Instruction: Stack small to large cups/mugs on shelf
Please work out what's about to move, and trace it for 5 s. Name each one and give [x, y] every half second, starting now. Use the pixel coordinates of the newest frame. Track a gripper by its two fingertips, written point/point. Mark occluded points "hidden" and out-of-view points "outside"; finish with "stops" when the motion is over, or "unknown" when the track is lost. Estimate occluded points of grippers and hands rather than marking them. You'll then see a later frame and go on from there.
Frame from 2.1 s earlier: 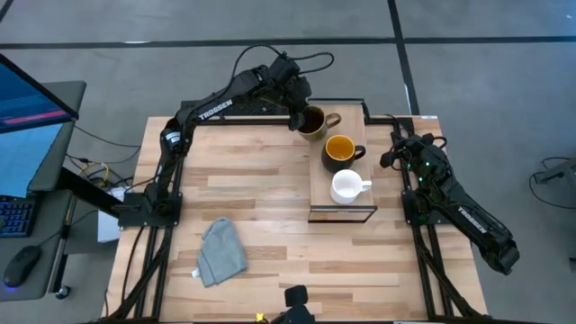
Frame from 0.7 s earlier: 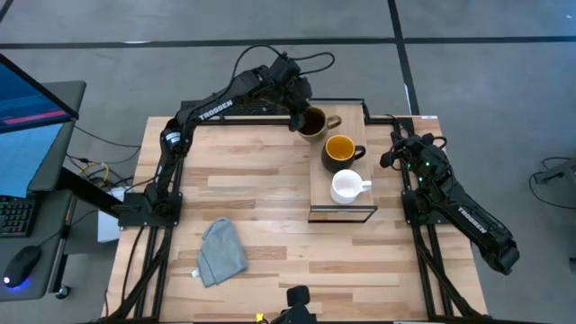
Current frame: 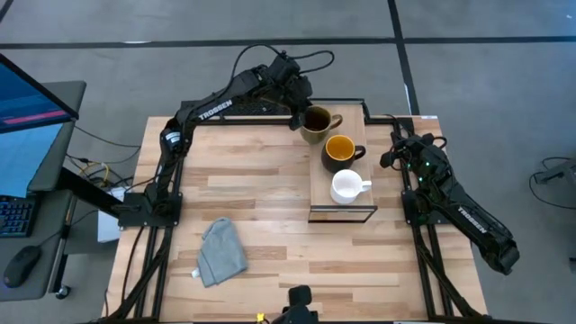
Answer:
robot's left gripper: [313, 106]/[314, 111] [316, 104]/[316, 111] [320, 94]/[322, 102] [310, 78]/[312, 86] [283, 93]/[285, 100] [275, 117]/[277, 124] [291, 125]/[294, 131] [296, 120]/[299, 126] [296, 120]/[299, 126] [299, 123]/[302, 129] [302, 119]/[304, 125]

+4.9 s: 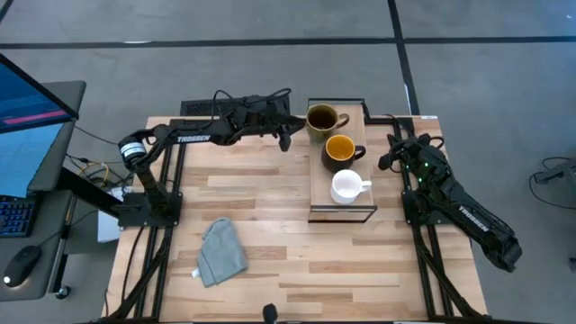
robot's right gripper: [387, 136]/[388, 135] [387, 136]/[388, 135] [387, 136]/[388, 135] [396, 123]/[397, 123] [394, 119]/[395, 118] [387, 105]/[390, 103] [382, 105]/[388, 99] [377, 117]/[381, 110] [369, 115]/[371, 108] [359, 115]/[360, 109] [348, 113]/[348, 106]

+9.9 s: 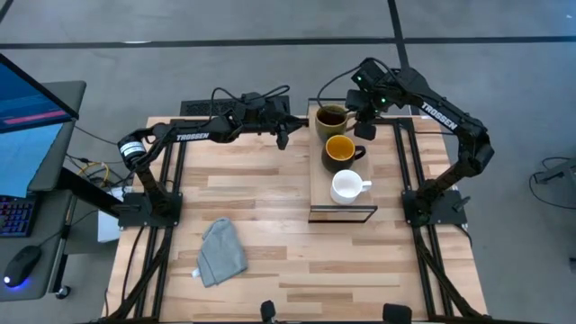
robot's left gripper: [300, 119]/[302, 124] [300, 119]/[302, 124] [300, 119]/[302, 124] [301, 120]/[303, 126] [304, 125]/[306, 131] [304, 125]/[306, 131] [301, 118]/[302, 125] [268, 112]/[269, 119] [250, 122]/[253, 128] [224, 144]/[226, 151] [218, 158]/[220, 165]
robot's right gripper: [355, 120]/[356, 117] [355, 121]/[356, 117] [357, 124]/[358, 116] [357, 124]/[358, 116] [362, 125]/[364, 116] [369, 109]/[373, 101] [379, 107]/[384, 98] [389, 117]/[395, 110] [392, 124]/[399, 118] [389, 132]/[395, 125] [385, 138]/[390, 132]

